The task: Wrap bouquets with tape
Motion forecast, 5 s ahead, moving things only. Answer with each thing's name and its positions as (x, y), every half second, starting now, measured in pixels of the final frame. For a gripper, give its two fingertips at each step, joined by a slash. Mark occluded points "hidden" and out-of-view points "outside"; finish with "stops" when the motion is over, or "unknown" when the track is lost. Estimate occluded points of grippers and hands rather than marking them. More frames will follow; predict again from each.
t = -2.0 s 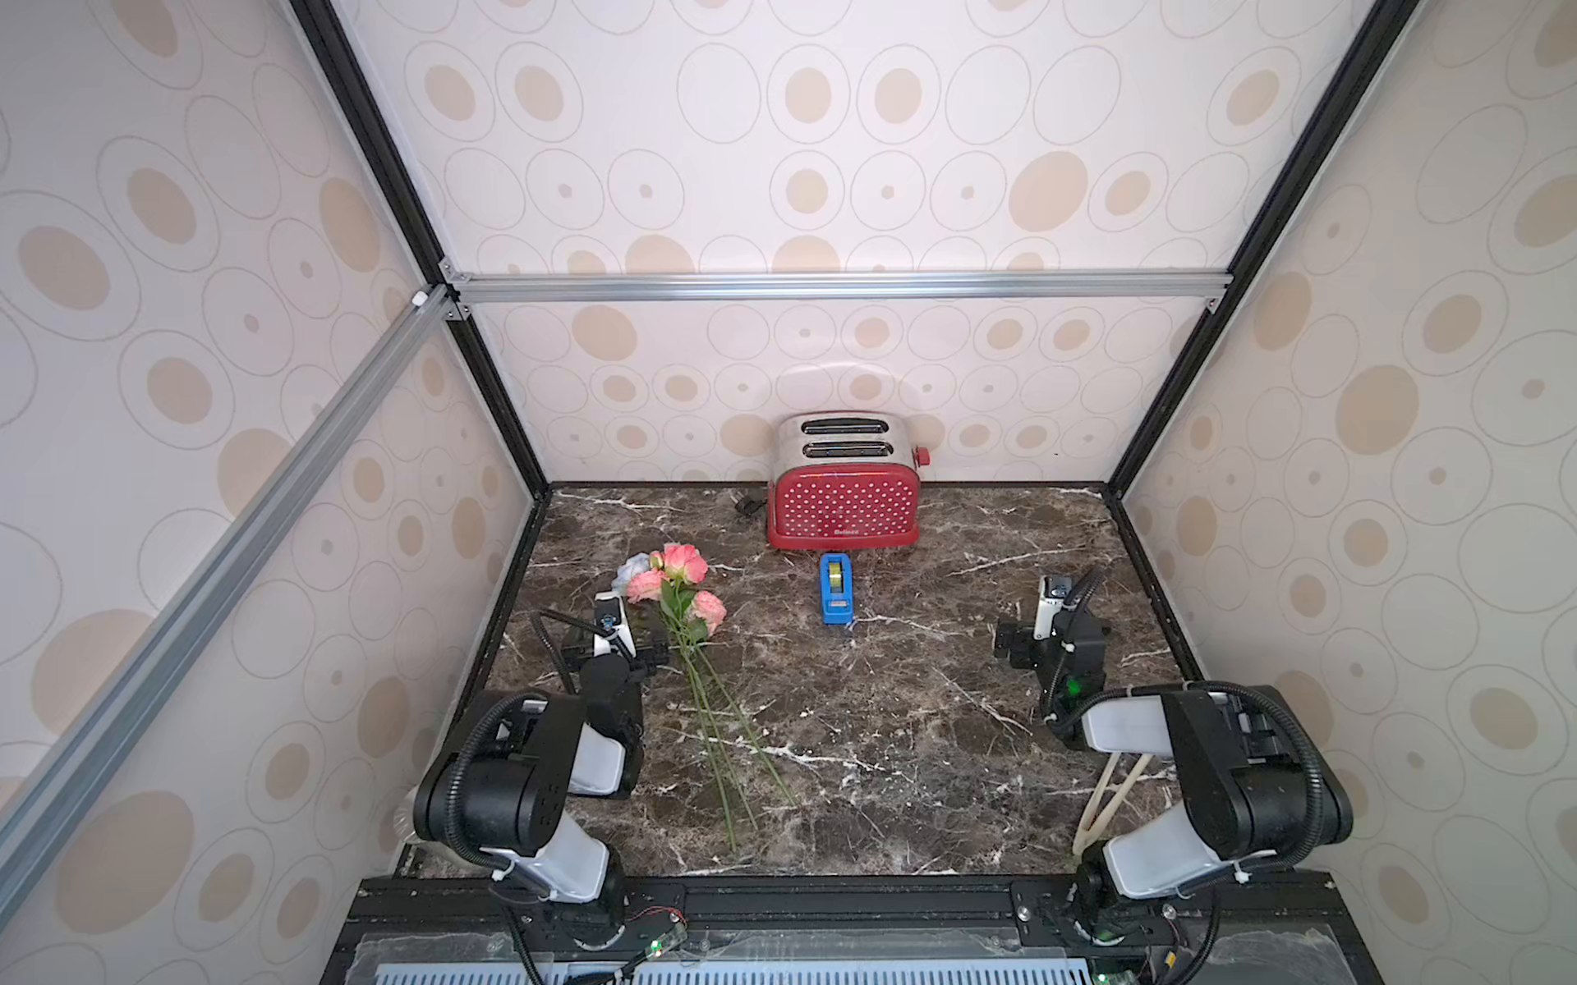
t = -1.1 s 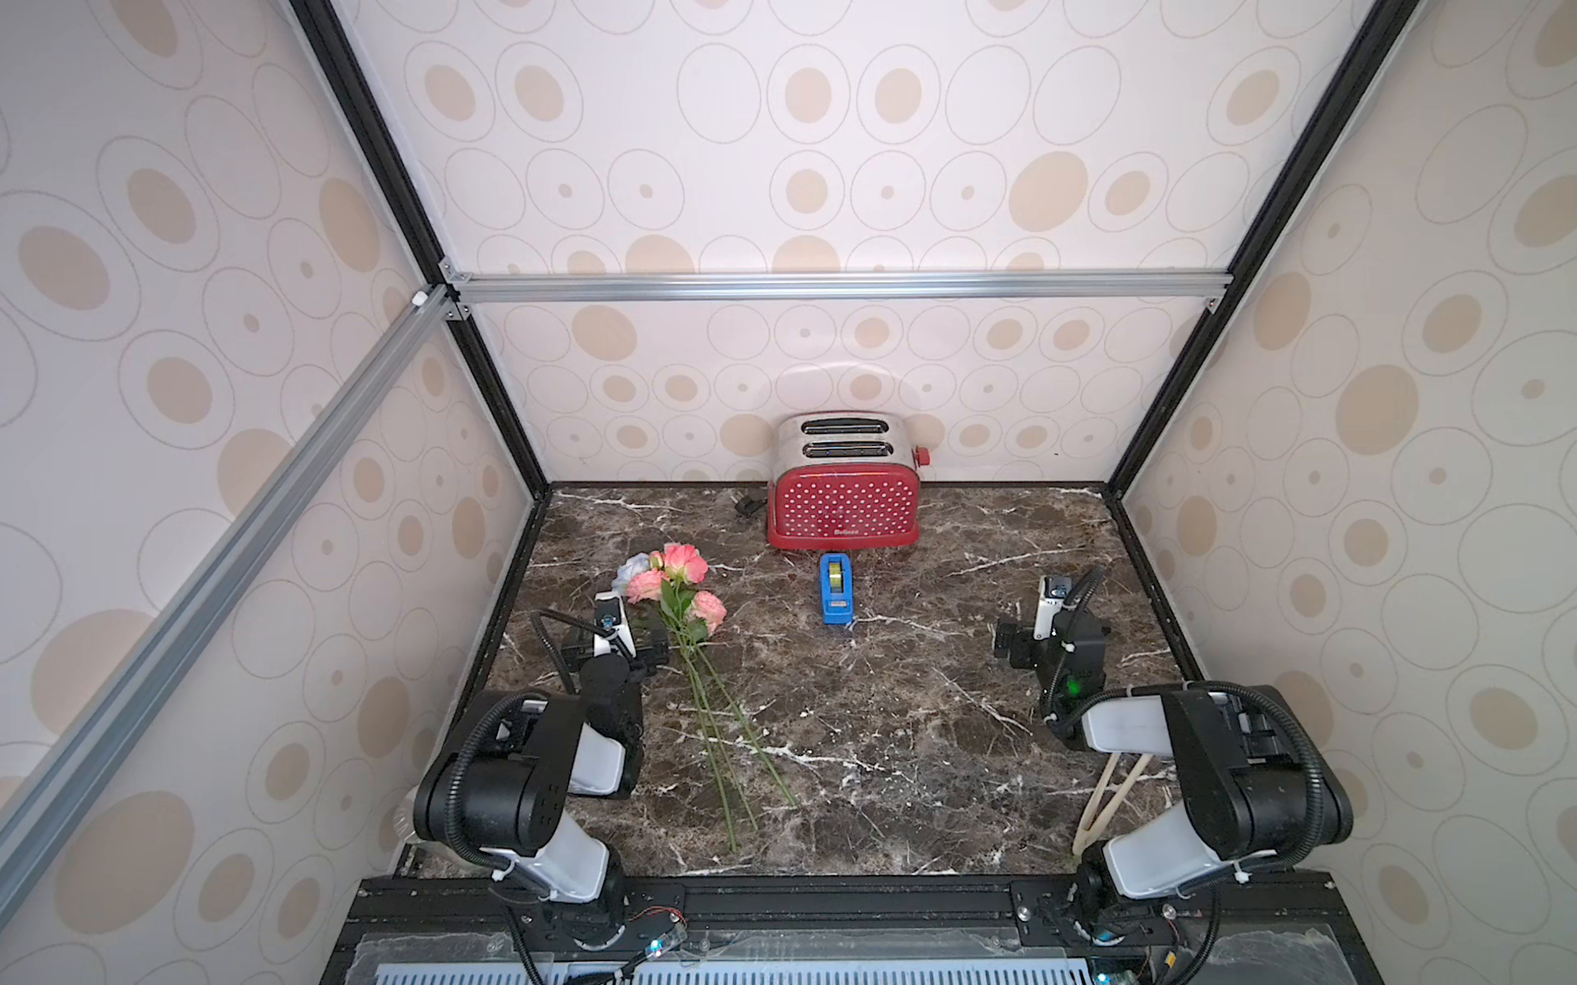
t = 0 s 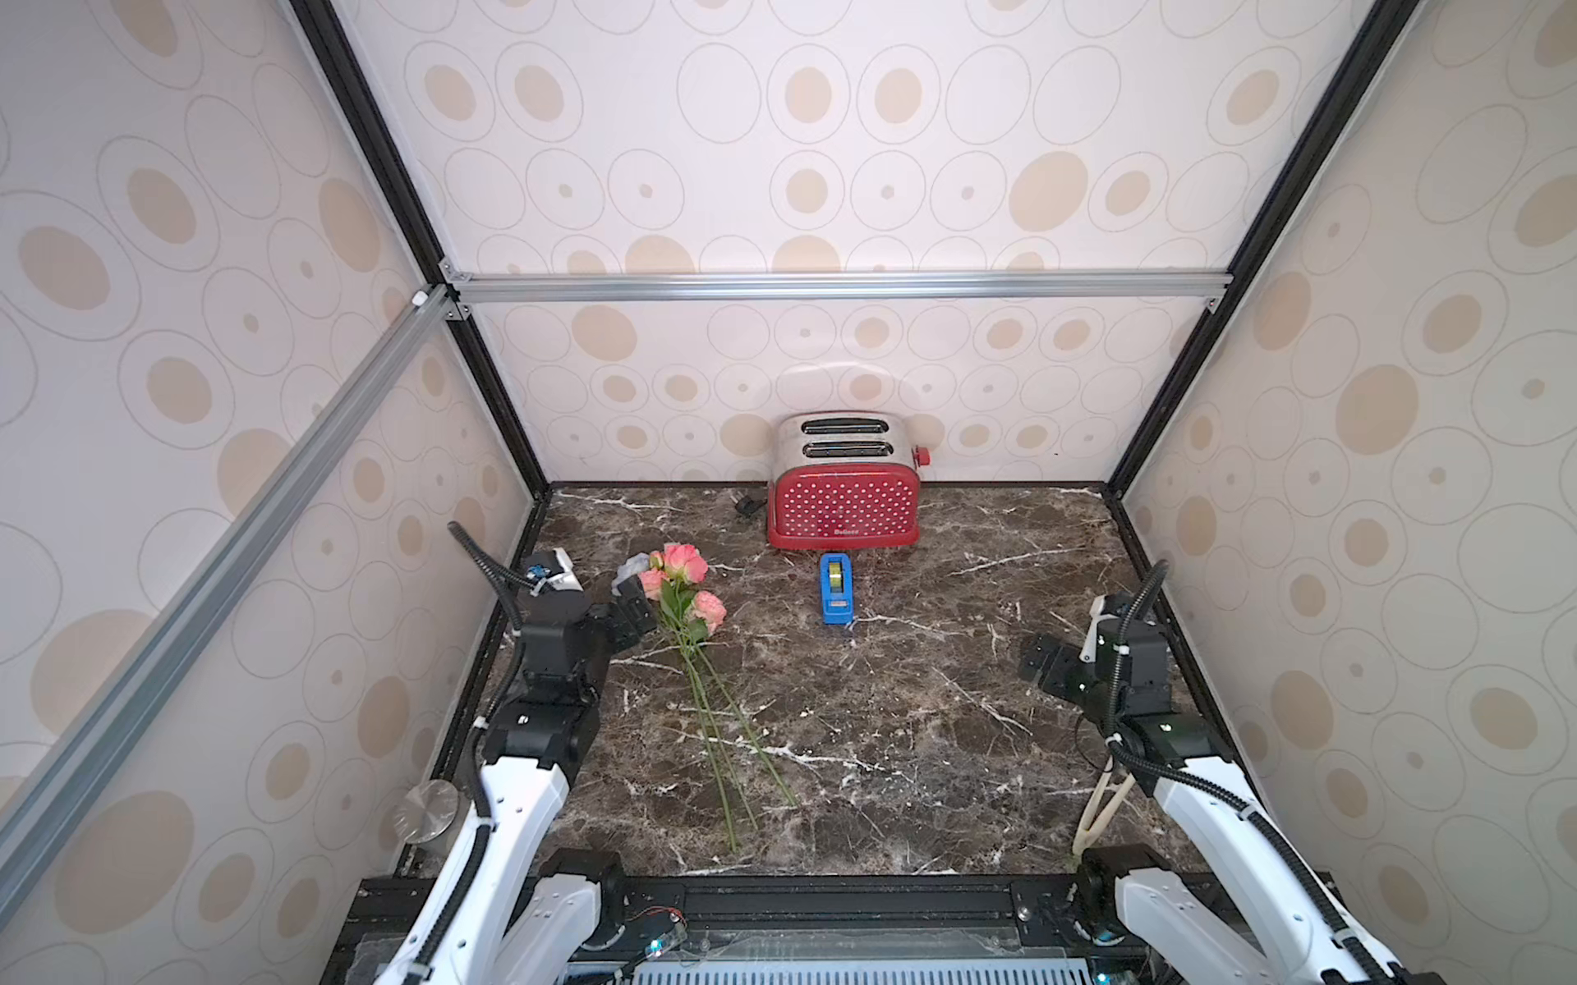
pink flower bouquet: (690, 645) (690, 645) (690, 645) (690, 645) (690, 645) (687, 645) (697, 645) (692, 611) (734, 564) (853, 589) (912, 618)
robot's left gripper: (578, 608)/(636, 578) (652, 662)/(707, 639) (679, 688)/(724, 670) (686, 683)/(720, 669) (689, 682)/(715, 671) (693, 677)/(708, 671) (696, 675)/(701, 673) (684, 647)/(690, 646) (714, 613)/(720, 615) (807, 622)/(811, 626) (867, 626)/(868, 632)
robot's right gripper: (1027, 641)/(1085, 664) (980, 680)/(1038, 688) (981, 678)/(1040, 682) (980, 679)/(1039, 683) (979, 681)/(1037, 685) (979, 681)/(1037, 685) (980, 680)/(1037, 685) (981, 678)/(1039, 682) (985, 677)/(1043, 682) (1036, 669)/(1101, 688) (1097, 665)/(1169, 695)

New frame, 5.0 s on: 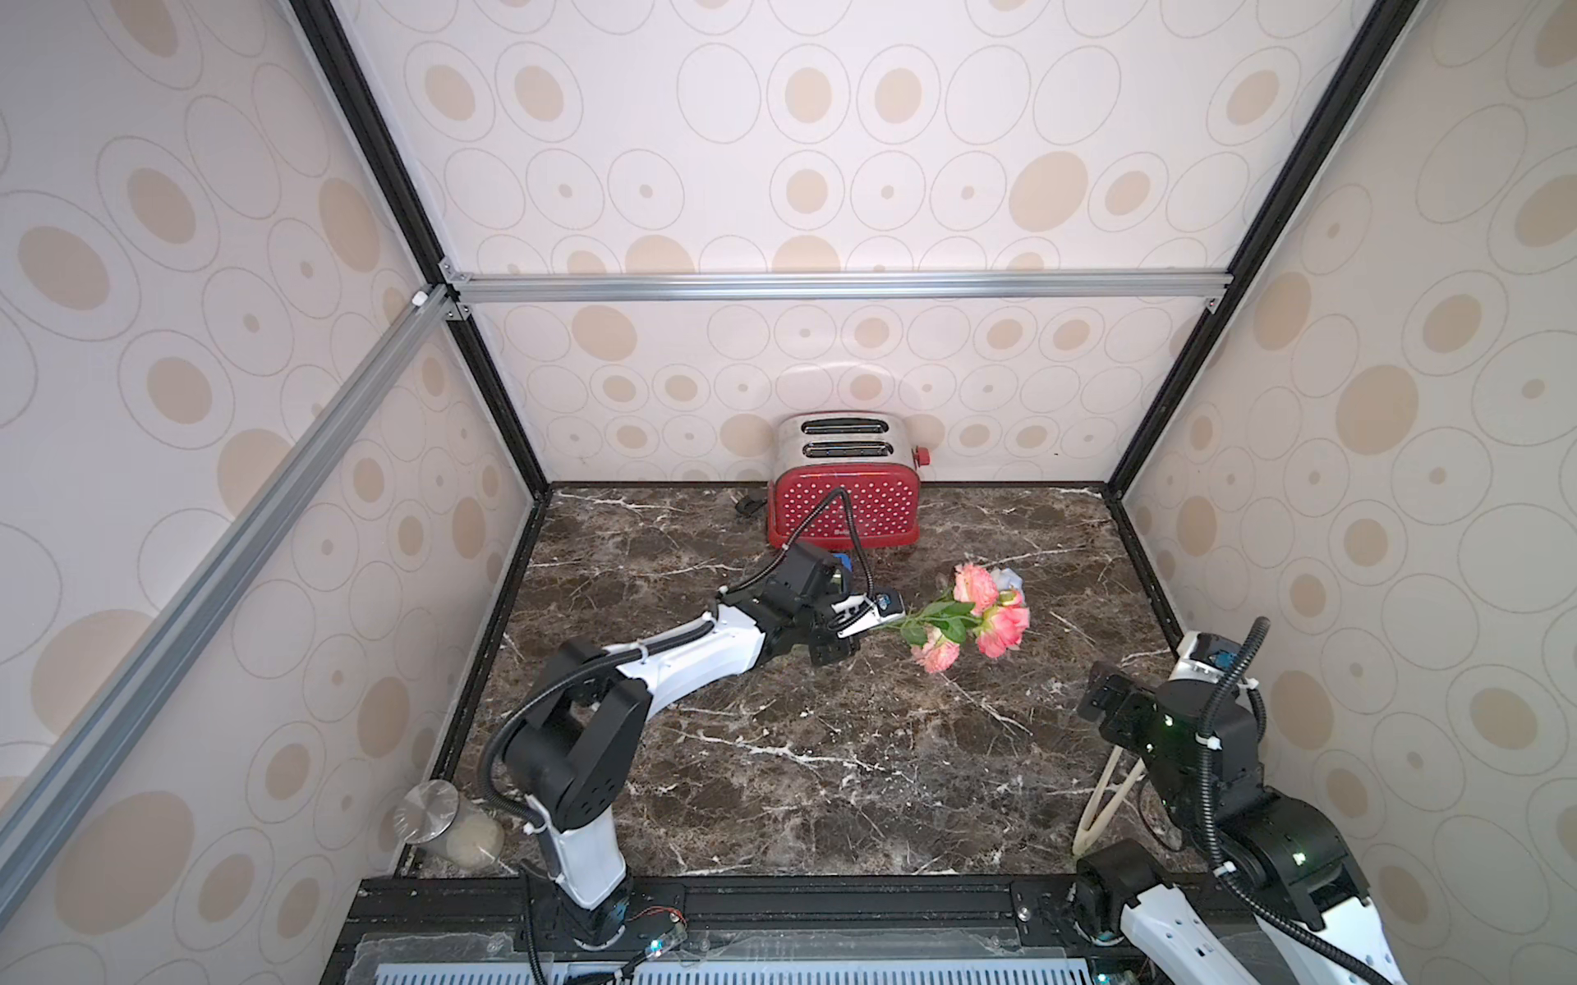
pink flower bouquet: (912, 618) (896, 630) (886, 637) stops
robot's left gripper: (867, 626)/(868, 632) (859, 635)/(860, 640) (844, 630)/(845, 636) (846, 632)/(847, 638) (846, 621)/(852, 643) (807, 554)/(835, 602) (735, 574)/(783, 615) (749, 616)/(784, 659) (753, 625)/(789, 673) stops
robot's right gripper: (1097, 665)/(1169, 695) (1074, 668)/(1144, 691) (1038, 663)/(1103, 680) (1029, 663)/(1093, 679) (1029, 664)/(1092, 679) (998, 631)/(1054, 643) (855, 613)/(894, 616) (825, 596)/(846, 603) (837, 593)/(852, 601) (836, 592)/(846, 598) (834, 590)/(841, 595)

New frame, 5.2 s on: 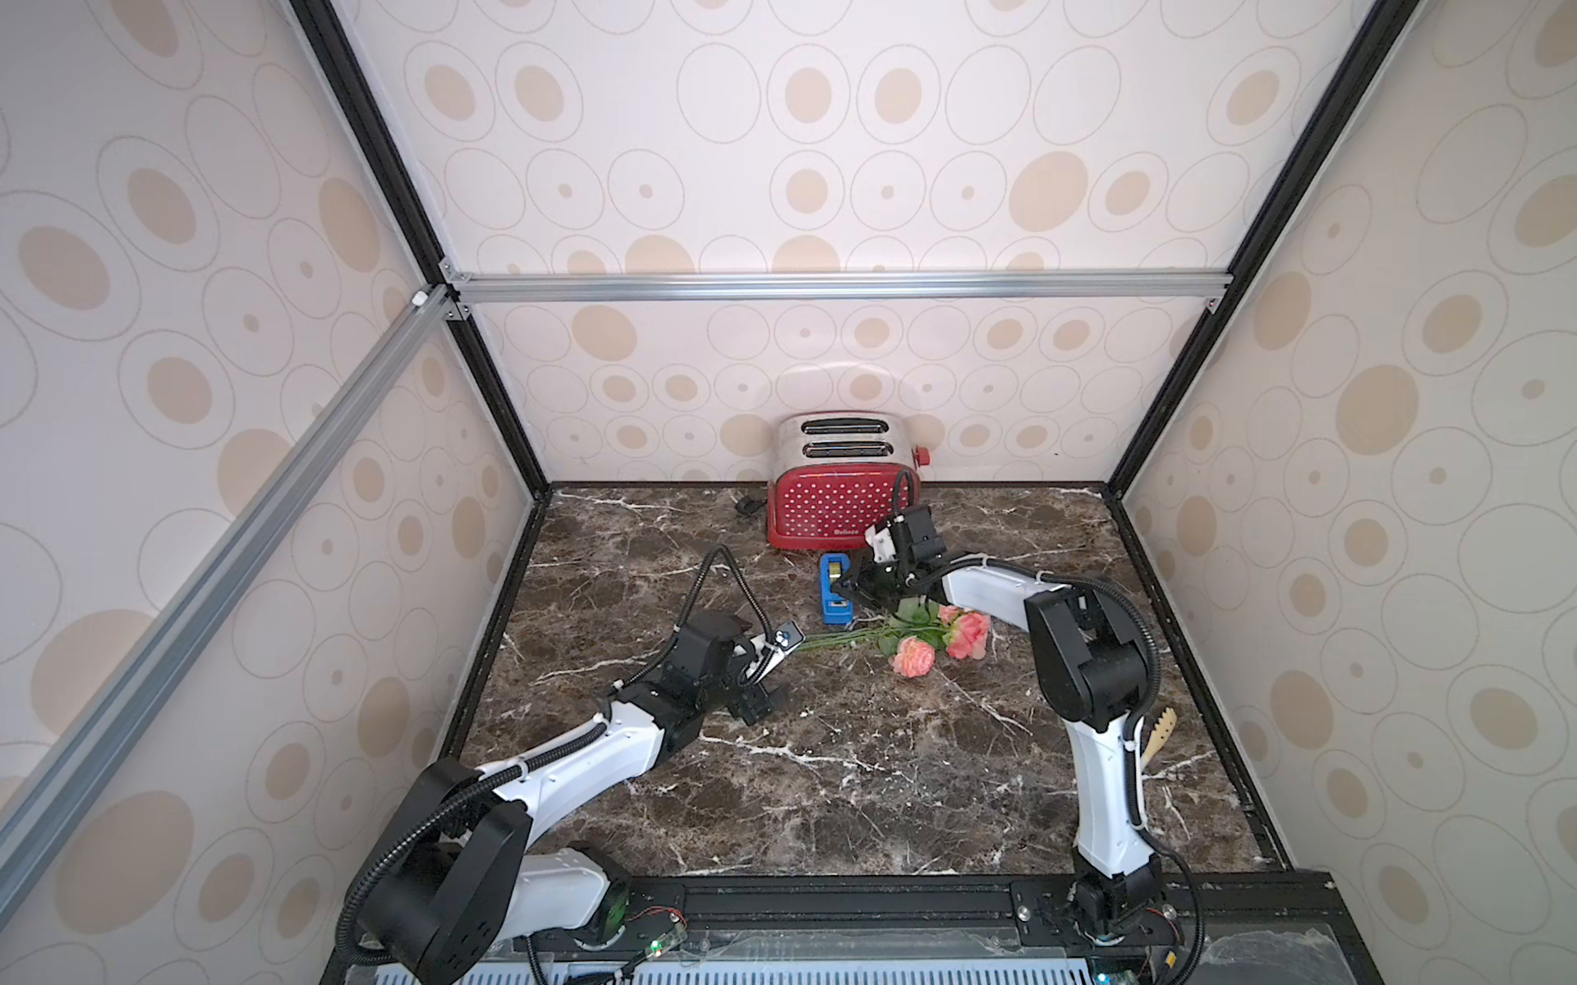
robot's left gripper: (755, 631)/(790, 682) (755, 631)/(789, 682) (756, 632)/(789, 683) (760, 635)/(788, 685) (774, 628)/(796, 678) (795, 621)/(807, 665) (807, 622)/(813, 656) (813, 625)/(816, 648) stops
robot's right gripper: (831, 590)/(838, 593) (830, 590)/(835, 593) (833, 595)/(833, 595) (835, 597)/(835, 597) (833, 599)/(833, 599) (837, 604)/(837, 604) (840, 627)/(840, 627) (843, 628)/(843, 628) (844, 630)/(844, 630) stops

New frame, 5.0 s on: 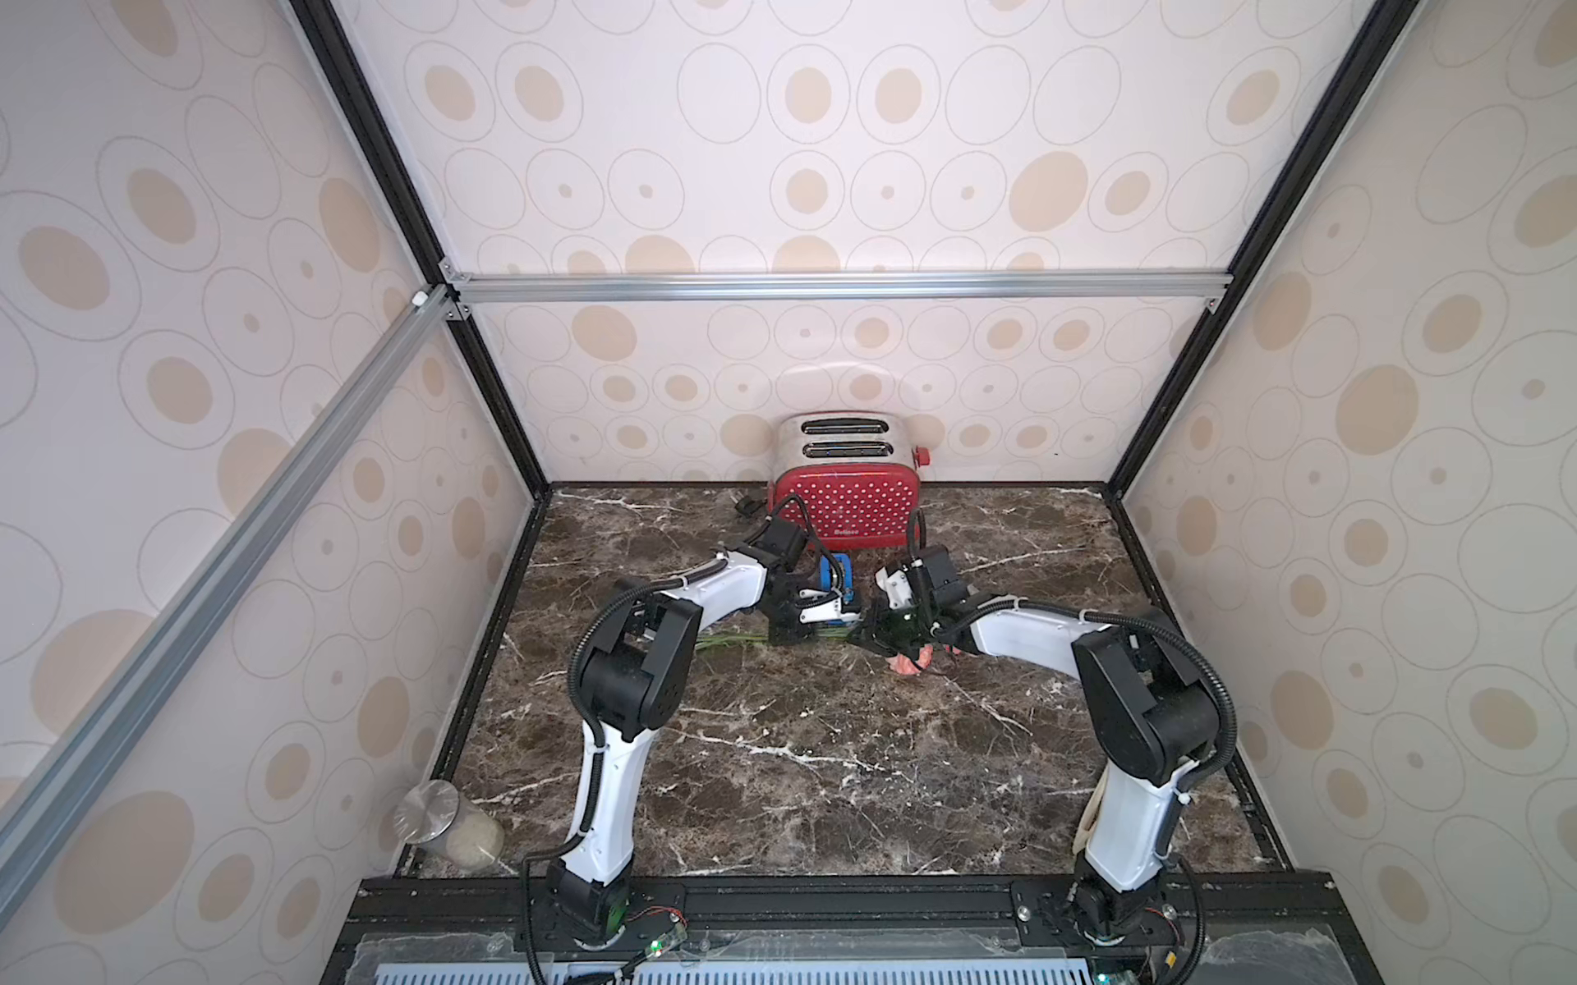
robot's right gripper: (849, 641)/(849, 641) (846, 646)/(846, 646) (843, 649)/(843, 649) (843, 653)/(843, 653) (846, 655)/(846, 655) (846, 658)/(855, 661) (846, 674)/(866, 676) (834, 701)/(851, 683) (840, 685)/(842, 672) (834, 671)/(834, 656) (836, 648)/(836, 632)

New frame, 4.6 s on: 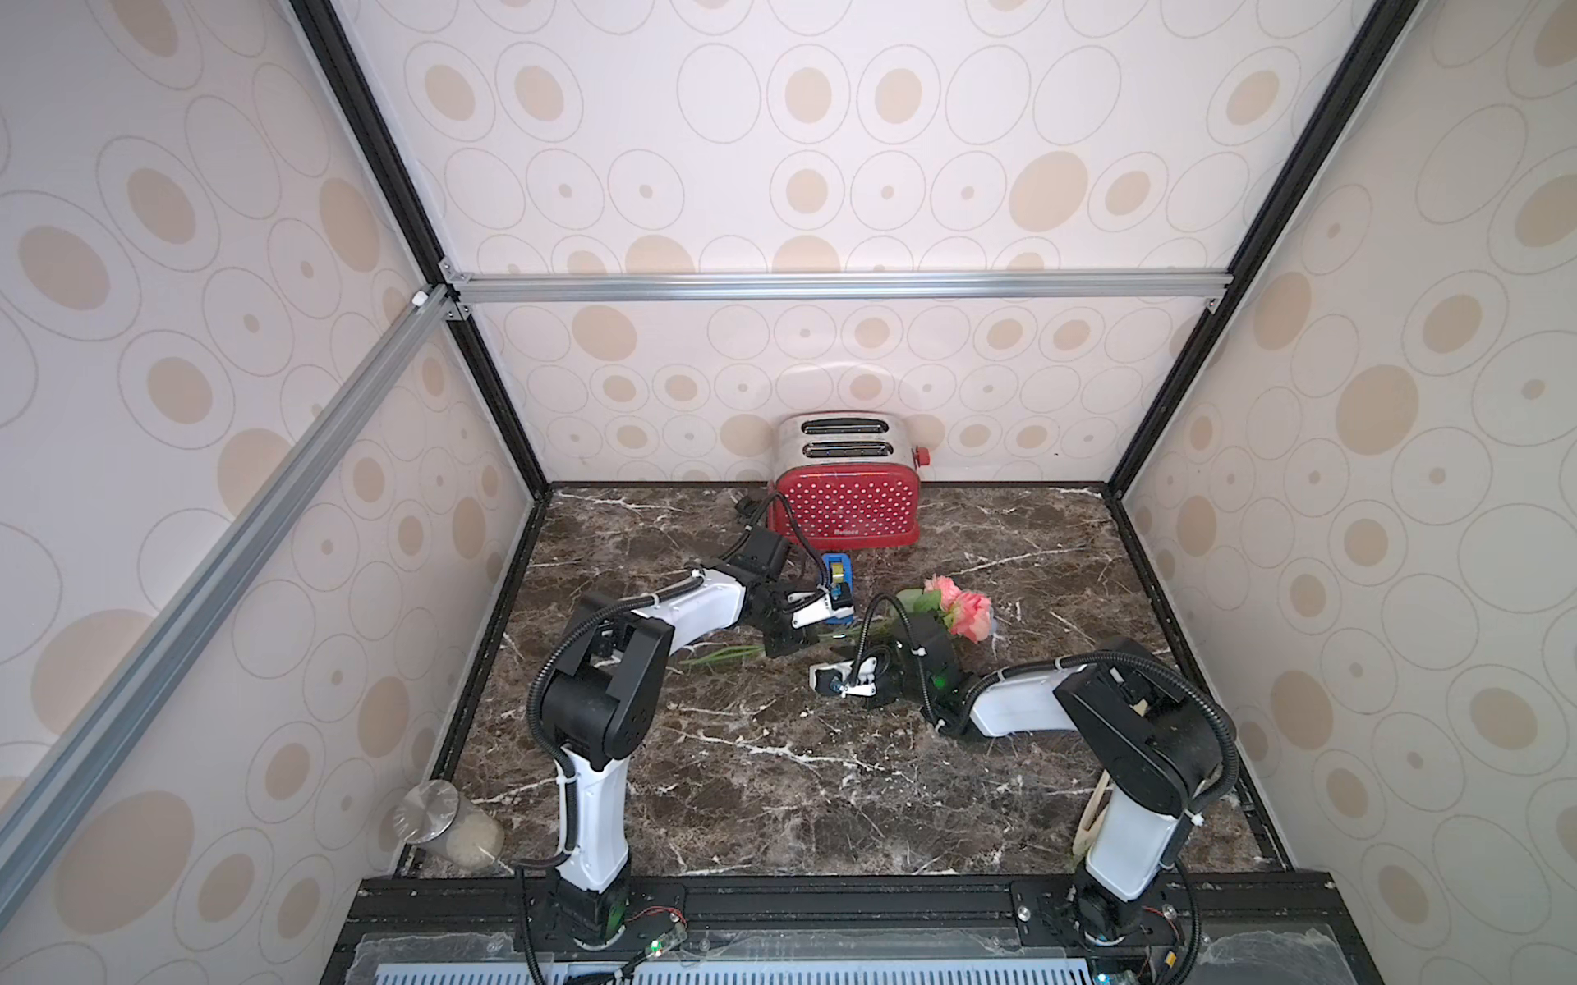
robot's left gripper: (816, 637)/(817, 638) (816, 638)/(816, 639) (818, 639)/(818, 640) (818, 639)/(818, 640) (814, 616)/(819, 639) (803, 613)/(807, 634) (791, 598)/(796, 621) (799, 610)/(804, 634) (804, 634)/(808, 655) stops
robot's right gripper: (833, 667)/(833, 651) (838, 644)/(838, 627) (839, 648)/(837, 631) (838, 634)/(838, 632) (839, 629)/(838, 627) (839, 628)/(838, 626) (840, 625)/(839, 623) (840, 622)/(840, 620) (836, 621)/(835, 619) (837, 620)/(837, 618) (848, 646)/(844, 624)

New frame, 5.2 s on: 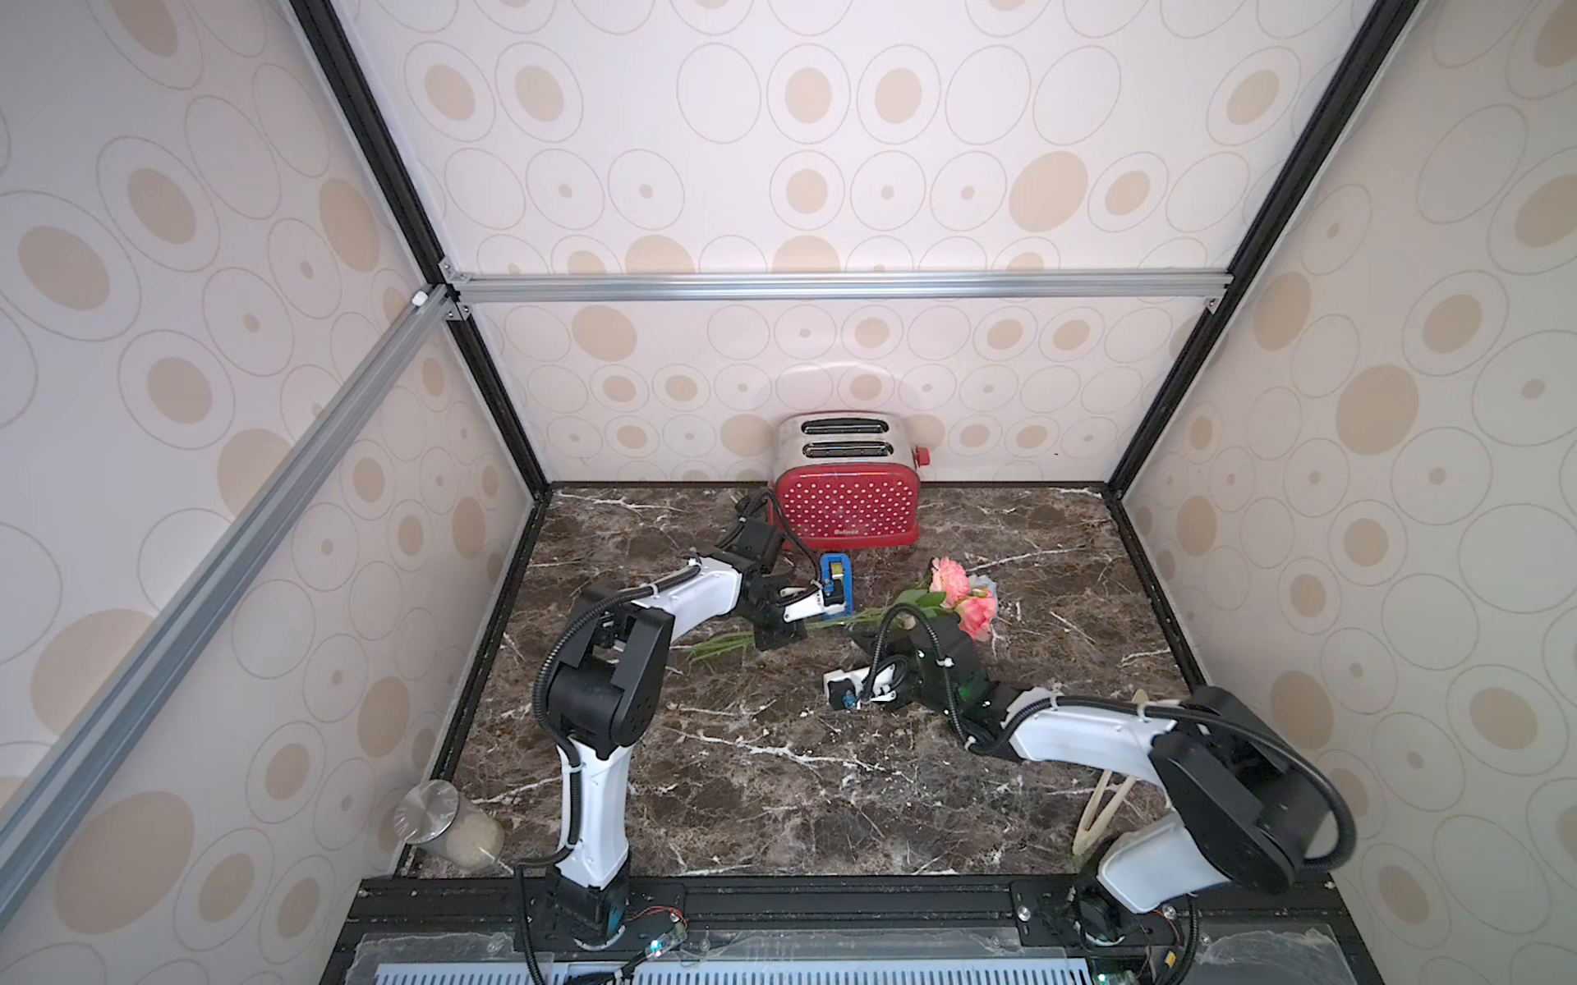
robot's left gripper: (806, 634)/(806, 635) (808, 629)/(809, 631) (803, 626)/(804, 628) (810, 613)/(810, 614) (808, 608)/(809, 609) (809, 607)/(809, 608) (822, 615)/(824, 641) (795, 644)/(798, 668) (778, 596)/(782, 618) (796, 606)/(798, 627) (804, 620)/(806, 646)
robot's right gripper: (856, 662)/(854, 635) (898, 648)/(905, 619) (876, 611)/(884, 589) (866, 618)/(871, 596) (860, 628)/(864, 609) (859, 627)/(859, 623) (861, 625)/(861, 621) (862, 619)/(862, 615) (855, 625)/(855, 620) (851, 617)/(850, 612) (850, 610)/(849, 606)

